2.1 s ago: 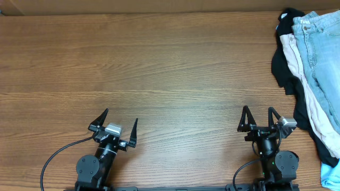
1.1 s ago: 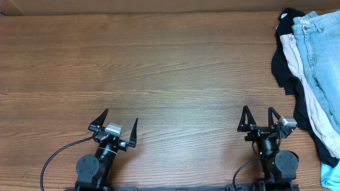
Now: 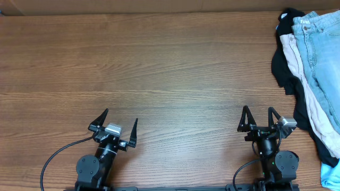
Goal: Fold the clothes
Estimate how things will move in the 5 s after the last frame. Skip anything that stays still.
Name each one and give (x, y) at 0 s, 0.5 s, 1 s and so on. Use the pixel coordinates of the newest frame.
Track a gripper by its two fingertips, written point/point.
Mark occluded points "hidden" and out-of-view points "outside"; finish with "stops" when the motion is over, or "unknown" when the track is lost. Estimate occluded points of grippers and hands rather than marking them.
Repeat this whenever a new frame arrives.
robot's left gripper: (109, 110)/(136, 119) (109, 110)/(136, 119) (109, 110)/(136, 119) (109, 110)/(136, 119) (106, 107)/(135, 116) (94, 88)/(128, 98) (100, 49)/(132, 59) (113, 50)/(139, 58) (114, 47)/(140, 56) (114, 41)/(141, 49) (111, 28)/(139, 37)
robot's right gripper: (245, 107)/(269, 108) (245, 107)/(269, 108) (245, 107)/(269, 108) (246, 106)/(270, 107) (247, 105)/(273, 101) (262, 92)/(298, 86) (252, 40)/(286, 37) (311, 25)/(337, 38) (310, 70)/(328, 81) (318, 77)/(318, 77) (313, 48)/(313, 48)

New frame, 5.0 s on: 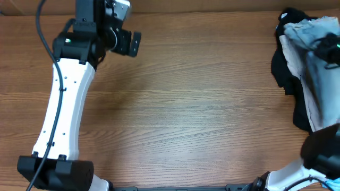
light blue denim shorts: (321, 62) (212, 93) (209, 92) (209, 92) (201, 94) (192, 96) (186, 94) (186, 93) (186, 93) (186, 93) (184, 91)
robot's left gripper: (111, 28)/(139, 37) (88, 25)/(119, 31) (89, 27)/(119, 33) (94, 34)/(123, 40) (93, 27)/(122, 32) outside (27, 6)/(64, 5) (113, 10)/(138, 20) (161, 33)/(179, 47) (158, 44)/(175, 57) (159, 48)/(171, 57)
robot's right gripper: (313, 48)/(313, 48) (197, 70)/(219, 66) (234, 37)/(252, 37) (213, 56)/(225, 56) (218, 55)/(218, 55) (184, 49)/(184, 49) (119, 98)/(131, 92) (219, 51)/(235, 56) (235, 52)/(252, 58) (236, 52)/(253, 58) (236, 50)/(253, 55)

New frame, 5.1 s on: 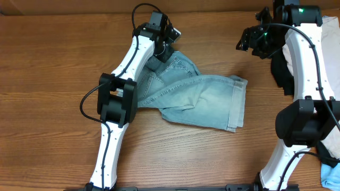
light blue denim shorts: (184, 90) (182, 67) (175, 53) (170, 56) (169, 58) (168, 58) (167, 63) (164, 74) (161, 85) (168, 83) (164, 72)
robot's left gripper: (164, 52)/(166, 54) (163, 21)/(164, 22) (158, 3)/(158, 3) (155, 7)/(155, 7) (152, 11)/(152, 11) (151, 15)/(152, 15) (149, 13)/(149, 13) outside (55, 23)/(56, 23) (94, 19)/(94, 19) (119, 16)/(119, 16)
robot's right gripper: (237, 49)/(252, 54) (210, 53)/(215, 53) (189, 39)/(196, 39) (204, 46)/(216, 46) (231, 51)/(242, 53) (225, 53)/(235, 56) (229, 58)/(230, 58) (296, 15)/(296, 16) outside (317, 50)/(318, 50) (262, 32)/(262, 32)

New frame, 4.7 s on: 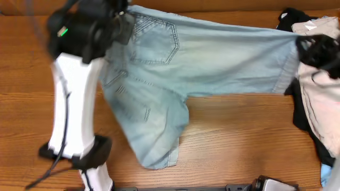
light blue denim shorts: (177, 75) (156, 71) (156, 72) (156, 72) (156, 72) (156, 72) (160, 72) (175, 77) stops
robot's left gripper: (115, 18)/(115, 18) (116, 15)/(117, 15) (94, 11)/(120, 17) (61, 4)/(99, 6) (67, 15)/(103, 17) (67, 16)/(103, 18) (67, 16)/(103, 18) (70, 20)/(105, 22) (98, 43)/(126, 47) (131, 34)/(151, 44) (132, 61)/(153, 67)
robot's right gripper: (298, 40)/(299, 40) (242, 33)/(243, 33) (225, 36)/(243, 44) (206, 80)/(224, 86) (176, 99)/(193, 104) (178, 106)/(189, 110) (194, 112)/(194, 112) (233, 93)/(242, 98) (245, 78)/(255, 85) (241, 75)/(251, 81) (240, 74)/(252, 81)

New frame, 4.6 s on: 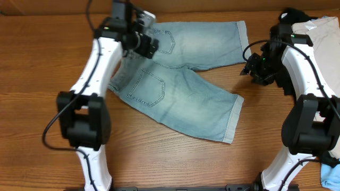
light blue denim shorts: (178, 77) (176, 79) (174, 80) (171, 80) stops
robot's left gripper: (138, 37)/(158, 47) (128, 65)/(150, 69) (113, 83)/(136, 83) (107, 91)/(131, 91) (98, 59)/(125, 59) (70, 37)/(107, 35) (80, 111)/(107, 95) (104, 123)/(117, 104) (106, 121)/(116, 106) (110, 112)/(110, 112) (110, 112)/(111, 112)
robot's right gripper: (241, 74)/(251, 81) (240, 74)/(252, 82) (227, 81)/(241, 86) (231, 99)/(231, 99) (232, 88)/(232, 88) (255, 72)/(270, 79) (250, 91)/(275, 110) (236, 98)/(259, 113) (227, 104)/(242, 112) (229, 110)/(241, 116) (218, 131)/(229, 138)

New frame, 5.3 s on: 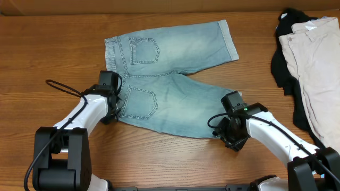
light blue denim shorts: (169, 80) (168, 81) (168, 76) (171, 80) (168, 84) (161, 80) (154, 78) (155, 81) (158, 84) (161, 86) (163, 86)
robot's left gripper: (111, 112)/(111, 112) (111, 113)/(111, 113) (105, 101)/(105, 101) (98, 106)/(98, 105) (104, 101)/(104, 101) (99, 87)/(99, 87) (78, 89)/(98, 71) (72, 78)/(97, 63) (77, 80)/(103, 66) (78, 85)/(104, 72) (79, 86)/(106, 77)
robot's right gripper: (217, 137)/(228, 146) (231, 135)/(233, 137) (244, 107)/(245, 107) (258, 98)/(259, 99) (242, 64)/(242, 64) (223, 46)/(223, 46) (208, 39)/(227, 48) (221, 49)/(241, 56) (208, 63)/(221, 66) (229, 92)/(238, 96) (219, 80)/(239, 83)

